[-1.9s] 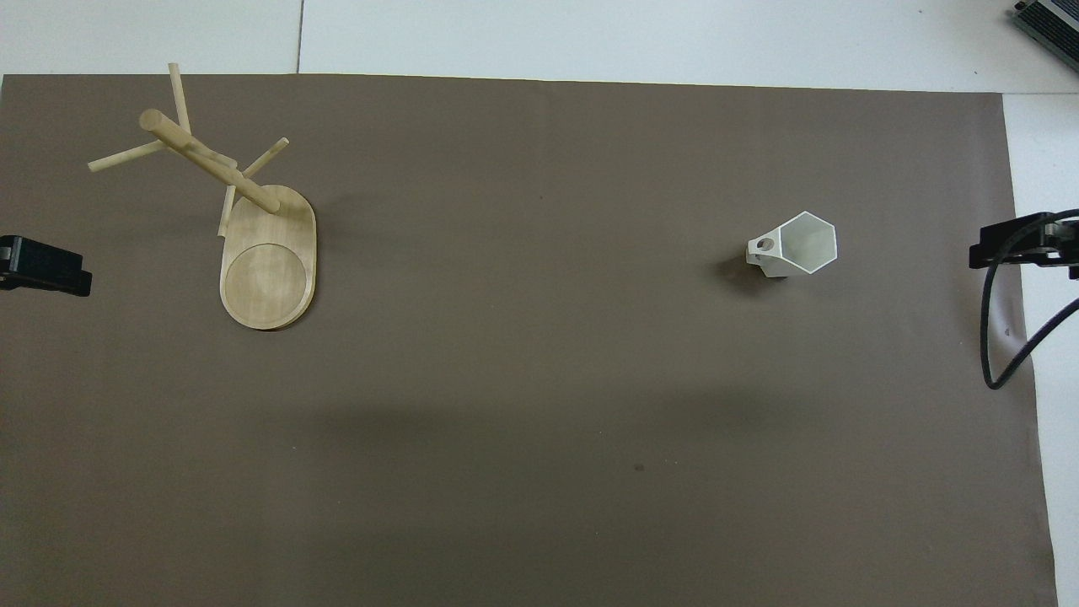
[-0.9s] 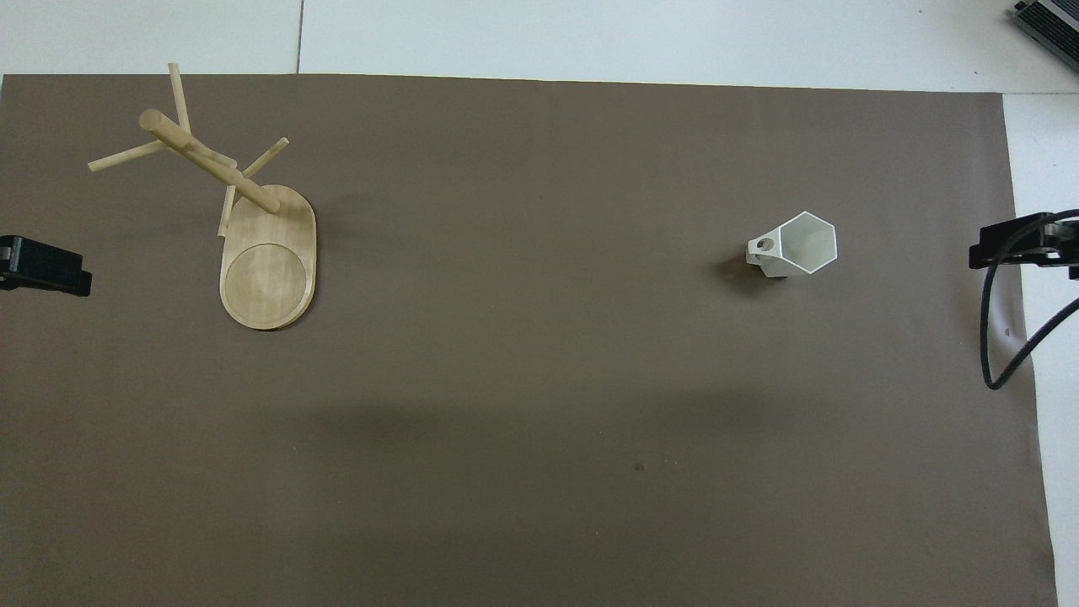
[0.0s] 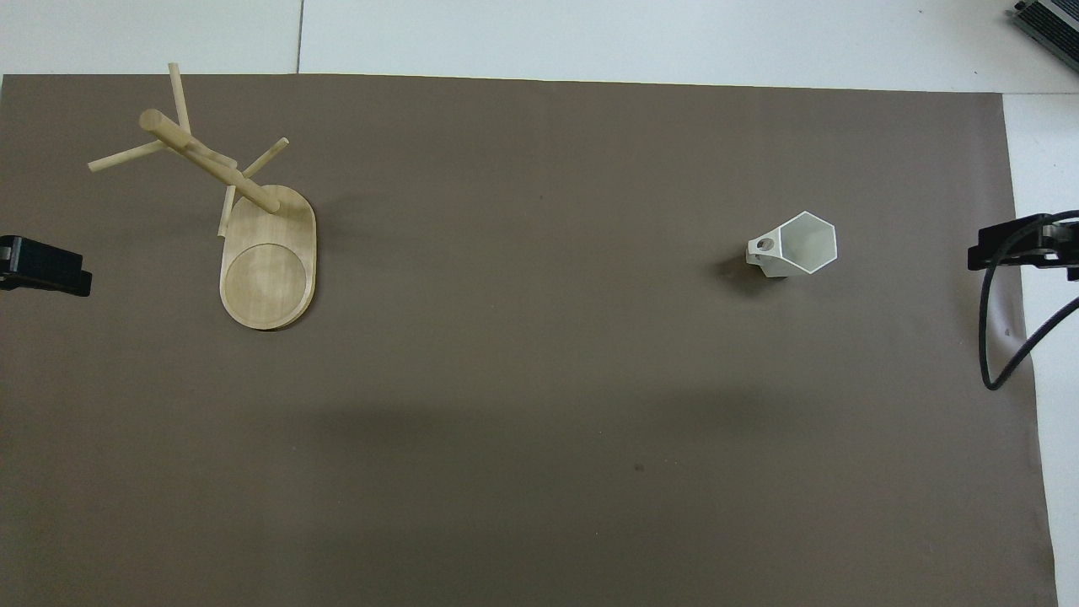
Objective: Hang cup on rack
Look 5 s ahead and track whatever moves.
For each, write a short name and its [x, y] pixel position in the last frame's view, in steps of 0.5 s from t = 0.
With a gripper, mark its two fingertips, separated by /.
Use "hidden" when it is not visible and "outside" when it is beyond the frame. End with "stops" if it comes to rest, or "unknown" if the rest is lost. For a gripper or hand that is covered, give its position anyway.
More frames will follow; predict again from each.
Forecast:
robot's right gripper: [1062, 271]/[971, 261] [1061, 267]/[970, 259] [1015, 244]/[932, 240] [942, 240]/[871, 234] [891, 239]/[827, 232] [874, 240]/[813, 233] [863, 239]/[804, 232] [861, 239]/[801, 233] [849, 237]/[807, 233] [832, 236]/[821, 235] [828, 233]/[825, 233]

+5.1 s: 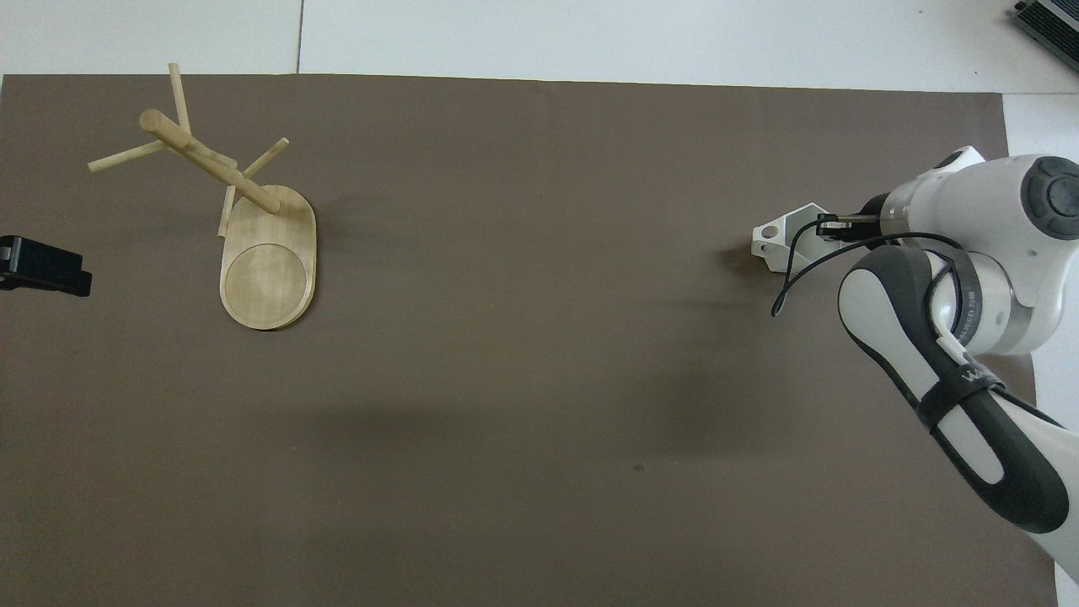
white hexagonal cup: [799, 238] [816, 226] [826, 214] [762, 218] [740, 220] [682, 212] [547, 195] [469, 183] [417, 174] [382, 184] [371, 186]
robot's left gripper: [77, 282]/outside [77, 282]/outside [77, 282]/outside [78, 282]/outside [80, 286]/outside [126, 276]/[30, 303] [207, 251]/[138, 316] [262, 204]/[235, 291] [314, 186]/[302, 264] [330, 182]/[322, 261] [329, 183]/[321, 261]
robot's right gripper: [828, 232]/[825, 232] [853, 220]/[849, 219] [871, 204]/[868, 204] [800, 208]/[797, 207] [773, 210]/[770, 209] [686, 214]/[684, 214] [586, 202]/[584, 200] [515, 191]/[513, 189] [471, 188]/[468, 186] [429, 200]/[426, 198] [417, 208]/[414, 206]

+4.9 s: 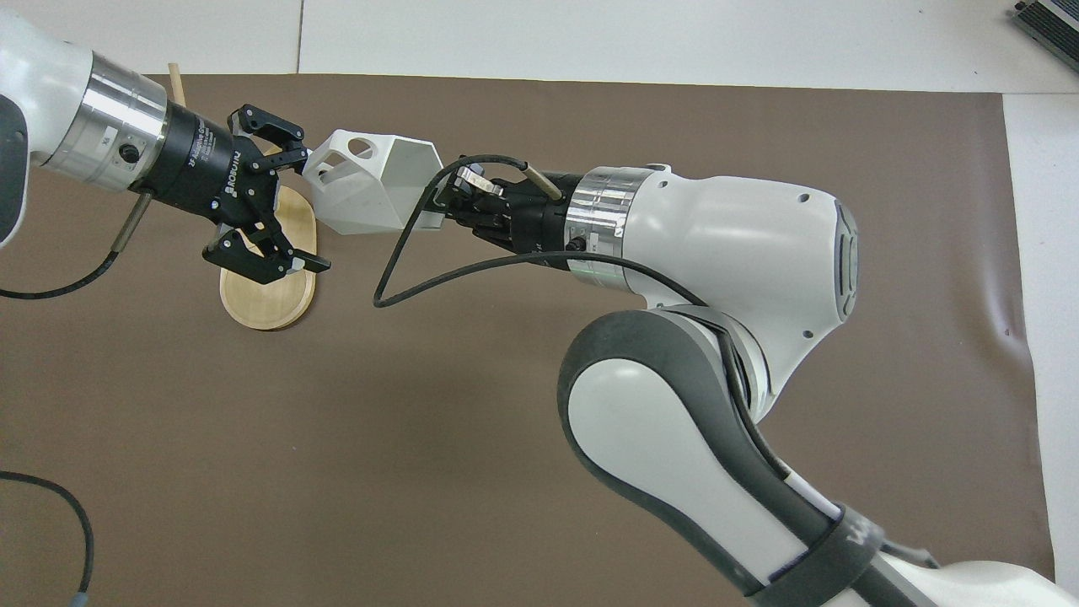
white hexagonal cup: [374, 184] [357, 197] [357, 199] [357, 201] [360, 205] [358, 210] [353, 211] [343, 209] [332, 202] [320, 196] [300, 197]
robot's left gripper: [328, 182]/[320, 261] [333, 183]/[324, 263] [335, 184]/[326, 263] [338, 185]/[329, 265] [342, 189]/[334, 268] [345, 200]/[339, 260] [339, 200]/[334, 261] [327, 200]/[324, 261] [312, 197]/[312, 256] [291, 196]/[311, 244] [267, 213]/[299, 250]
robot's right gripper: [423, 203]/[420, 201] [411, 214]/[408, 212] [411, 215]/[408, 213] [412, 217]/[409, 215] [414, 221]/[412, 218] [411, 225]/[408, 222] [407, 225]/[404, 223] [412, 224]/[404, 218] [434, 235]/[393, 201] [549, 214]/[490, 177] [694, 199]/[626, 194]

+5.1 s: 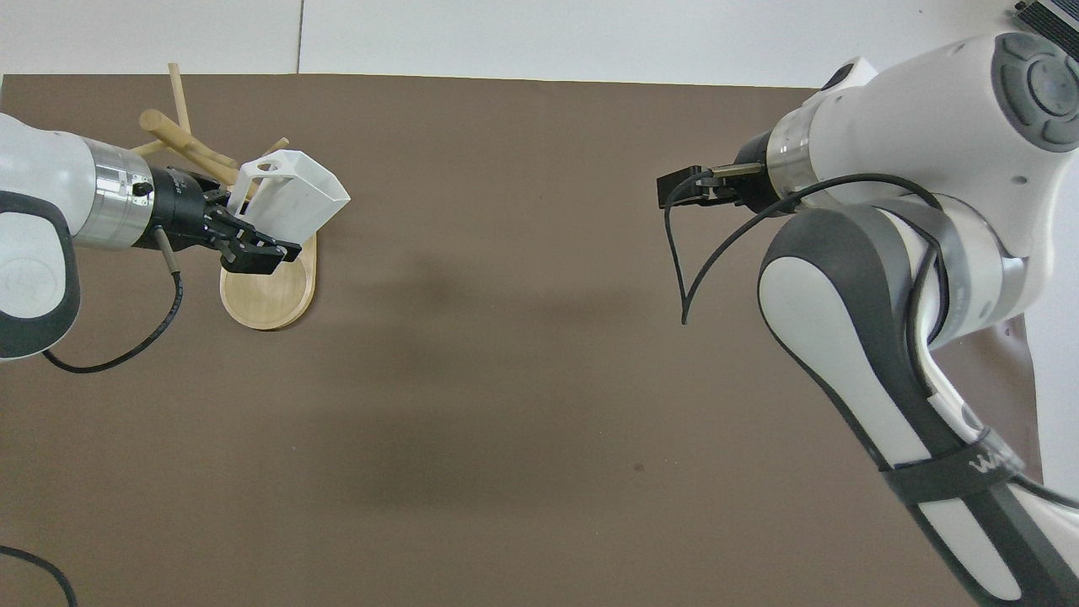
white hexagonal cup: [293, 197] [285, 197] [277, 194] [255, 176] [252, 175] [247, 171] stops
robot's left gripper: [259, 214]/[292, 249] [255, 219]/[291, 247] [238, 210]/[277, 236] [227, 201]/[270, 221] [227, 201]/[271, 217] [225, 200]/[270, 210] [221, 196]/[266, 204] [217, 195]/[262, 202] [217, 197]/[262, 206] [201, 204]/[251, 217] [183, 207]/[237, 236]
robot's right gripper: [732, 196]/[663, 198] [869, 223]/[789, 235] [1000, 267]/[910, 266] [1045, 272]/[957, 266] [1044, 248]/[956, 242] [1019, 241]/[936, 232] stops

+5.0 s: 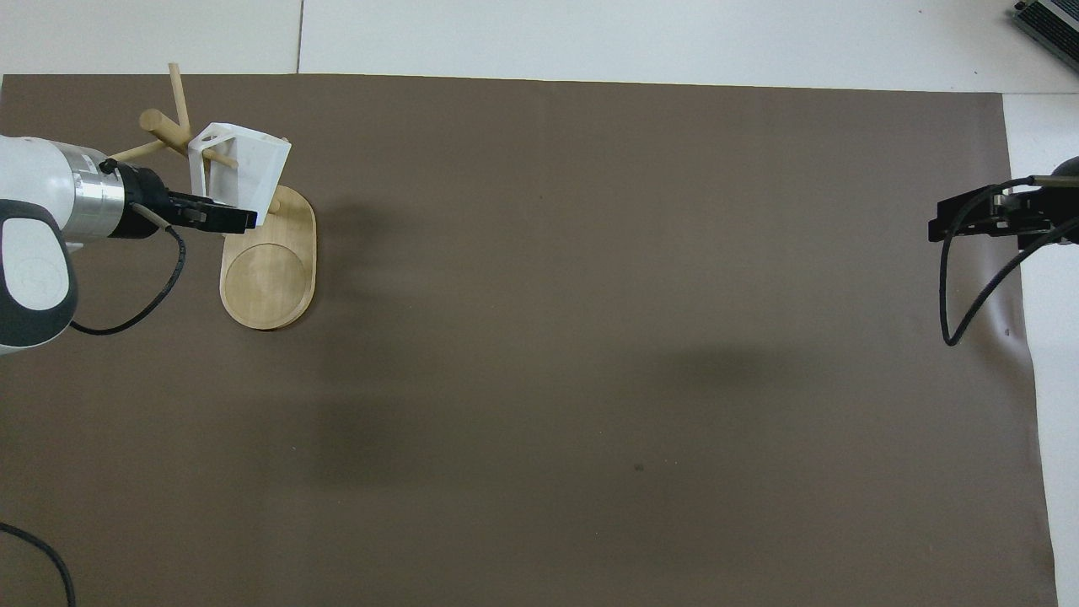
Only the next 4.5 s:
robot's left gripper: [184, 208]/[239, 234] [170, 211]/[204, 273] [181, 231]/[177, 312] [178, 236]/[138, 310] [170, 249]/[101, 298] [144, 278]/[56, 289] [116, 277]/[22, 280] [119, 284]/[26, 286] [122, 288]/[28, 290] unknown

